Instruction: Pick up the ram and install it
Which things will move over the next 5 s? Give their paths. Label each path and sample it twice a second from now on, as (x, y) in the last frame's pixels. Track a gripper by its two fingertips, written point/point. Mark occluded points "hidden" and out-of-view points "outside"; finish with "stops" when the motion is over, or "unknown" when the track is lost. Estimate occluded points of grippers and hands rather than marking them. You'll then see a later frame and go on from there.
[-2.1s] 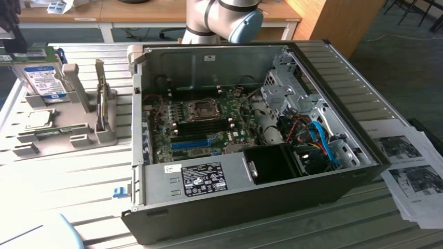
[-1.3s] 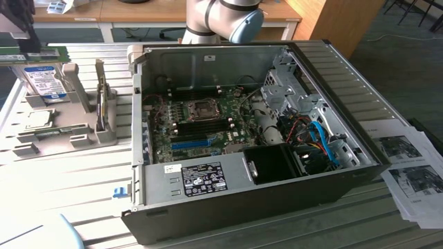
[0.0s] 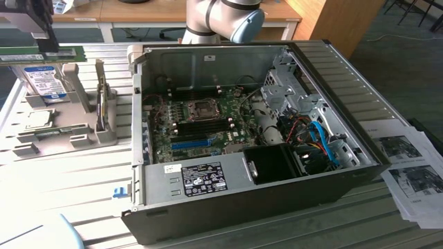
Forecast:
green RAM stick: (35, 55) (40, 55) (46, 55) (52, 55) (58, 55) (64, 54) (71, 54) (79, 54) (87, 54) (96, 54) (105, 54)
black robot gripper: (48, 53)/(51, 50) (55, 52)/(56, 50) (61, 52)/(62, 50) (67, 52)/(69, 50) (73, 51)/(75, 49) (79, 51)/(81, 49) (86, 51)/(87, 49) (93, 51)/(95, 49) (102, 51)/(103, 49) (110, 50)/(111, 48) (120, 50)/(120, 48)

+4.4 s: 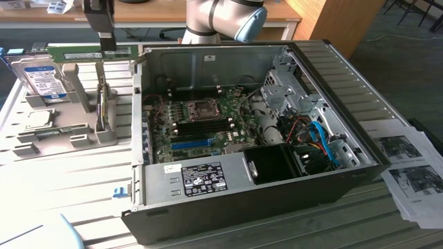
green RAM stick: (94, 54) (104, 54) (113, 53) (122, 53) (131, 53) (140, 53) (148, 52) (157, 52) (166, 52) (174, 52) (182, 52)
black robot gripper: (109, 50)/(109, 48) (118, 50)/(118, 48) (127, 50)/(128, 48) (136, 50)/(137, 48) (145, 50)/(146, 48) (154, 49)/(154, 47) (162, 49)/(162, 47) (171, 49)/(171, 47) (180, 48)/(180, 46) (188, 48)/(188, 46) (196, 48)/(196, 46)

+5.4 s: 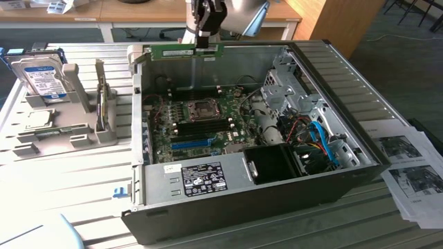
green RAM stick: (188, 51) (194, 51) (198, 51) (199, 51) (199, 53) (199, 54) (199, 55) (199, 56) (199, 57) (199, 58) (199, 61)
black robot gripper: (202, 48)/(201, 46) (209, 48)/(208, 46) (213, 48)/(212, 46) (214, 48)/(213, 46) (214, 49)/(213, 47) (214, 51)/(213, 49) (213, 52)/(213, 50) (213, 54)/(213, 52) (213, 54)/(213, 52) (213, 55)/(213, 53) (213, 58)/(212, 56)

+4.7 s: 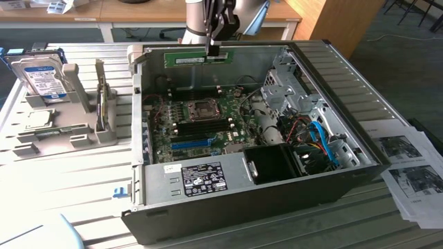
green RAM stick: (199, 59) (199, 62) (199, 65) (198, 68) (198, 71) (198, 73) (198, 74) (198, 75) (198, 77) (198, 79) (197, 82)
black robot gripper: (213, 56)/(213, 54) (213, 59)/(212, 57) (212, 61)/(212, 59) (212, 64)/(211, 62) (212, 67)/(211, 65) (212, 69)/(211, 67) (212, 71)/(211, 68) (211, 72)/(211, 70) (211, 74)/(210, 72) (211, 76)/(210, 74) (211, 78)/(210, 76)

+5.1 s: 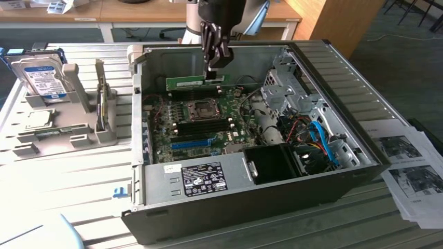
green RAM stick: (197, 82) (197, 84) (199, 84) (203, 84) (204, 84) (205, 84) (205, 84) (205, 84) (205, 84) (205, 85) (205, 88)
black robot gripper: (210, 79)/(210, 77) (210, 80)/(210, 78) (213, 81)/(212, 79) (216, 81)/(215, 79) (217, 81)/(217, 79) (218, 81)/(217, 79) (218, 81)/(217, 79) (218, 81)/(217, 79) (218, 81)/(217, 79) (218, 82)/(217, 80) (218, 85)/(217, 83)

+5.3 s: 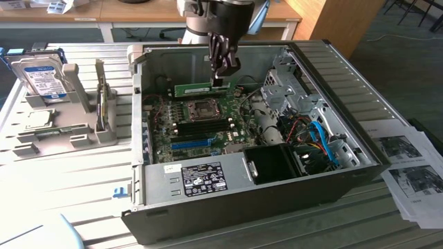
green RAM stick: (205, 89) (205, 92) (205, 94) (205, 95) (205, 95) (205, 94) (207, 94) (208, 94) (207, 97) (207, 99) (207, 101)
black robot gripper: (217, 86)/(217, 84) (217, 89)/(216, 87) (217, 91)/(216, 89) (217, 92)/(216, 90) (217, 92)/(216, 90) (217, 92)/(216, 90) (219, 92)/(218, 90) (219, 92)/(219, 90) (219, 95)/(218, 93) (219, 97)/(218, 95) (219, 99)/(218, 97)

